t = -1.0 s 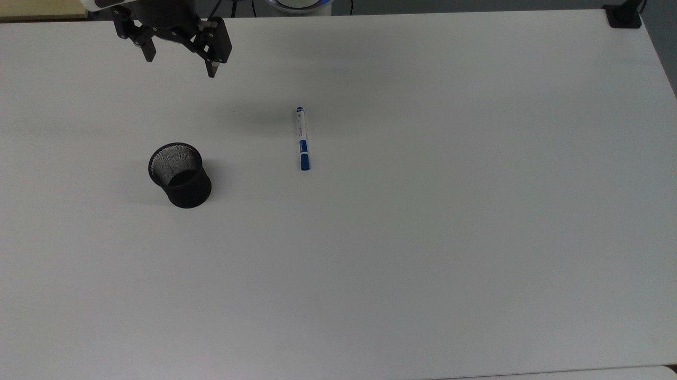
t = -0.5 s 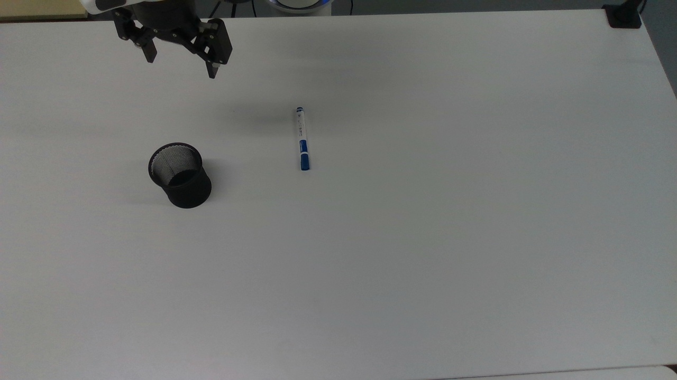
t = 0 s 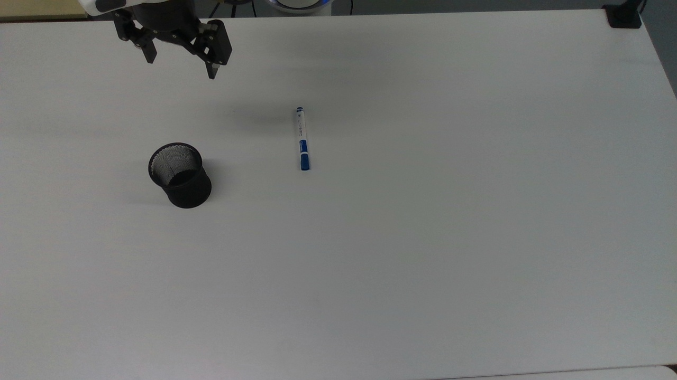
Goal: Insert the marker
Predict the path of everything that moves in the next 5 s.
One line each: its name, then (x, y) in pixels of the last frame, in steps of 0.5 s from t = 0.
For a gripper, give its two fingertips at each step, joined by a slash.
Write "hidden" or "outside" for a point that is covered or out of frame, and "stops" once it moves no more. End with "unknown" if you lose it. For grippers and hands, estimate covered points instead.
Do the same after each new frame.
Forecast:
gripper: (156, 61)/(211, 75) (165, 65)/(218, 78) (164, 64)/(218, 76) (168, 65)/(221, 77) (191, 79)/(244, 86) (222, 127)/(272, 132) (262, 147)/(305, 147) (293, 153)/(315, 151) (297, 159)/(315, 157) (303, 161)/(312, 160) (302, 161)/(310, 160)

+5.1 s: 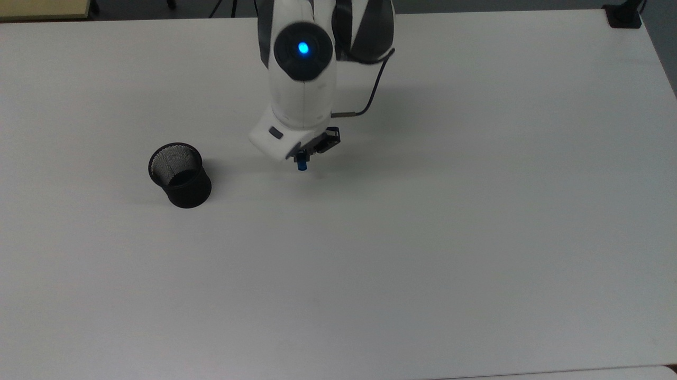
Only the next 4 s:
blue and white marker: (303, 138) (235, 132) (154, 146) (148, 168) (159, 172) (176, 177) stops
gripper: (298, 160)/(306, 159) (220, 147)/(231, 148) (137, 155)/(147, 157) (132, 176)/(142, 179) (142, 180)/(151, 182) (139, 174)/(174, 183) (150, 130)/(200, 140) (195, 66)/(251, 69) (198, 53)/(254, 57)

